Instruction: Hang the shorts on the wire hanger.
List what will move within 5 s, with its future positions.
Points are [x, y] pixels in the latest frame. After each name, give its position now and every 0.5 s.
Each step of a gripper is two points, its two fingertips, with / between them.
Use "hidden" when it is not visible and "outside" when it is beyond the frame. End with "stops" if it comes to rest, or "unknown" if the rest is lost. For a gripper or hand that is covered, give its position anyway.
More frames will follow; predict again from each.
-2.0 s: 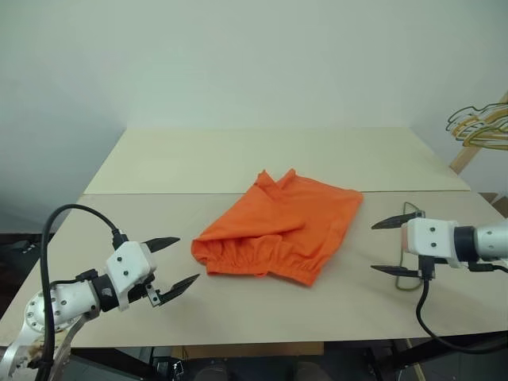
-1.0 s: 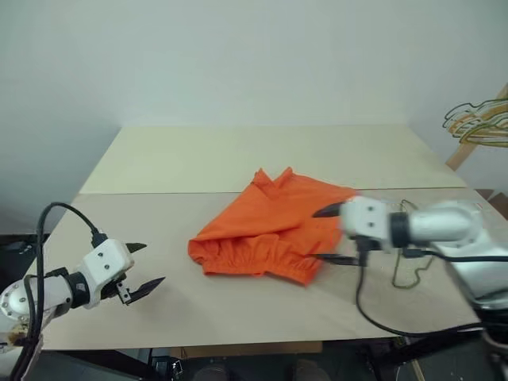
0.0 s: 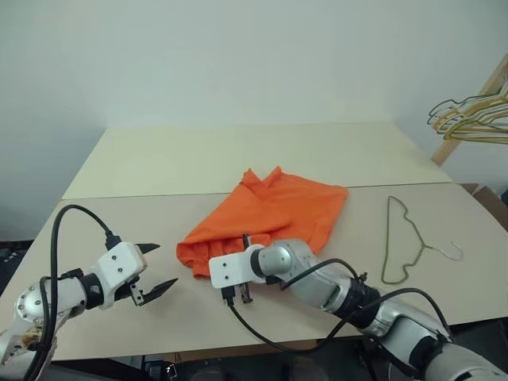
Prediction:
orange shorts: [268, 226] [295, 223] [311, 225] [315, 227] [313, 227] [309, 230] [307, 238] [306, 243] [303, 242] [301, 242] [282, 239]
green wire hanger: [410, 242] [410, 242] [412, 243] [415, 244] [412, 243] [405, 240] [401, 238] [398, 237] [394, 234] [394, 234] [398, 236]
left gripper: [160, 246]/[179, 278] [160, 247]/[178, 279] [162, 251]/[178, 284] [162, 259]/[177, 292] [173, 251]/[187, 284] [195, 238]/[206, 271] [235, 211]/[240, 242] [264, 198]/[266, 225] [254, 204]/[258, 229] [244, 213]/[246, 218] [218, 229]/[222, 239]
right gripper: [233, 254]/[230, 282] [298, 256]/[298, 265] [329, 261]/[340, 282] [316, 242]/[311, 277] [300, 274]/[293, 299] [304, 288]/[304, 298] [319, 302]/[321, 311] [327, 310]/[331, 318] [324, 312]/[328, 319] [322, 311]/[326, 318] [325, 290]/[329, 296]

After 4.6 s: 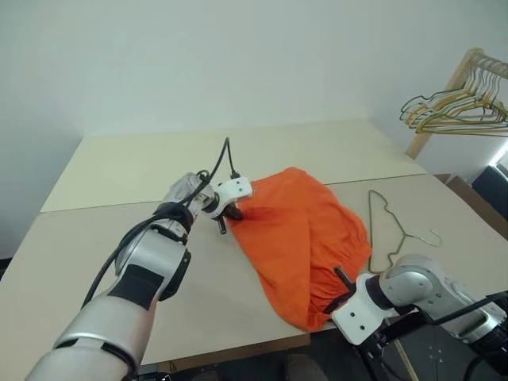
orange shorts: [300, 242] [277, 238] [255, 235] [248, 235] [244, 236] [242, 235] [244, 232] [243, 230] [244, 241] [248, 257] [248, 260]
green wire hanger: [394, 234] [399, 237] [405, 239] [403, 238] [396, 235] [392, 233] [390, 232] [396, 235] [405, 239] stops
left gripper: [240, 214]/[243, 218] [213, 233]/[217, 244] [185, 253]/[190, 270] [180, 230]/[185, 255] [206, 204]/[217, 220] [207, 205]/[217, 215] [200, 192]/[203, 198] [188, 233]/[189, 236] [187, 309]/[188, 313] [171, 325]/[172, 336] [160, 311]/[158, 340]
right gripper: [322, 311]/[326, 318] [326, 284]/[329, 291] [329, 257]/[332, 263] [329, 256]/[331, 261] [324, 260]/[325, 266] [321, 261]/[323, 266] [321, 257]/[323, 263] [317, 245]/[318, 251] [321, 250]/[323, 256] [333, 277]/[339, 287] [329, 278]/[342, 300]

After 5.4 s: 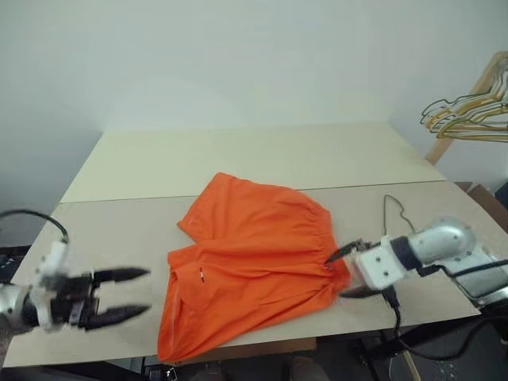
orange shorts: [248, 262] [248, 265] [248, 268] [249, 269] [248, 270] [244, 271] stops
green wire hanger: [407, 240] [407, 240] [407, 240] [407, 240] [403, 238] [398, 236] [398, 235] [396, 234] [394, 234] [353, 209] [286, 167]
left gripper: [151, 271]/[152, 306] [172, 283]/[173, 318] [193, 295]/[194, 329] [189, 286]/[190, 323] [202, 256]/[207, 295] [219, 255]/[227, 295] [224, 263]/[232, 303] [228, 263]/[235, 304] [231, 263]/[238, 305] [234, 231]/[240, 261] [236, 177]/[239, 188]
right gripper: [324, 264]/[338, 295] [318, 265]/[329, 296] [312, 267]/[319, 297] [334, 238]/[328, 262] [357, 219]/[343, 226] [359, 227]/[354, 231] [356, 236]/[351, 240] [359, 234]/[355, 238] [361, 233]/[360, 236] [335, 221]/[333, 225] [290, 203]/[288, 206]

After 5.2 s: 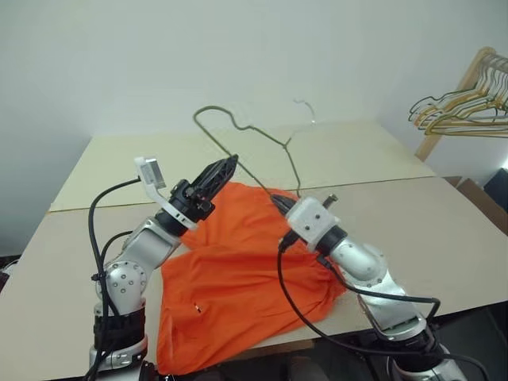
green wire hanger: [260, 151] [251, 154] [243, 159] [229, 159] [223, 144] [234, 145] [256, 132] [298, 141] [382, 235] [384, 263] [362, 259]
left gripper: [237, 155]/[238, 159] [230, 151]/[231, 155] [217, 155]/[219, 159] [195, 149]/[197, 153] [174, 136]/[176, 140] [184, 138]/[187, 142] [205, 177]/[210, 191] [228, 221]/[235, 249] [240, 246]/[243, 284] [242, 256]/[245, 296] [241, 261]/[245, 301]
right gripper: [271, 195]/[270, 198] [267, 197]/[265, 200] [273, 191]/[265, 202] [289, 202]/[279, 220] [284, 229]/[285, 242] [265, 233]/[267, 244] [273, 224]/[273, 231] [302, 229]/[301, 232] [392, 295]/[391, 298] [406, 321]/[406, 325] [391, 311]/[390, 315]

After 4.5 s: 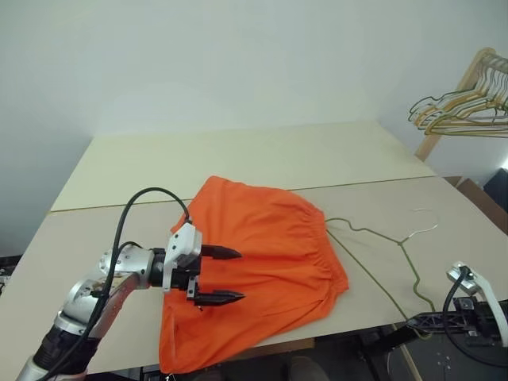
orange shorts: [246, 271] [247, 270] [248, 269] [248, 266] [249, 259] [250, 245] [242, 242] [235, 248] [227, 256] [223, 261] [221, 255]
green wire hanger: [384, 263] [362, 259] [339, 246] [329, 234] [322, 219] [316, 196] [303, 190] [289, 197] [274, 207] [265, 213] [262, 201]
left gripper: [242, 256]/[245, 296] [241, 261]/[245, 301] [238, 267]/[243, 307] [237, 268]/[243, 309] [238, 269]/[245, 310] [241, 269]/[247, 310] [229, 183]/[242, 222] [225, 170]/[237, 202] [225, 181]/[233, 204] [224, 189]/[231, 205] [220, 178]/[227, 191]
right gripper: [406, 321]/[406, 325] [391, 311]/[390, 315] [372, 293]/[371, 297] [360, 280]/[359, 284] [348, 264]/[347, 268] [335, 241]/[334, 245] [324, 237]/[324, 241] [316, 241]/[316, 245] [309, 246]/[309, 250] [304, 246]/[304, 250] [332, 229]/[327, 240]

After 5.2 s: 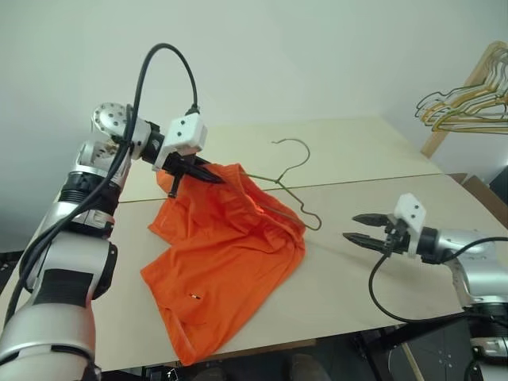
orange shorts: [221, 251] [220, 248] [217, 246] [215, 246] [223, 247] [231, 250] [242, 246] [263, 233] [265, 233] [268, 233] [269, 237]
green wire hanger: [261, 193] [260, 182] [260, 178] [257, 177] [249, 176] [243, 188] [245, 188] [261, 173] [267, 172] [272, 170] [276, 177]
left gripper: [218, 170]/[225, 182] [216, 162]/[223, 175] [217, 160]/[224, 172] [214, 160]/[221, 171] [204, 160]/[212, 172] [198, 169]/[205, 180] [199, 172]/[205, 183] [214, 167]/[218, 179] [218, 167]/[224, 178] [223, 166]/[229, 178] [227, 172]/[233, 184]
right gripper: [352, 218]/[342, 234] [313, 228]/[301, 244] [295, 229]/[289, 237] [292, 231]/[290, 234] [305, 226]/[304, 229] [314, 223]/[314, 226] [322, 206]/[321, 209] [325, 169]/[324, 175] [325, 170]/[320, 183] [324, 171]/[316, 191] [321, 178]/[313, 199]

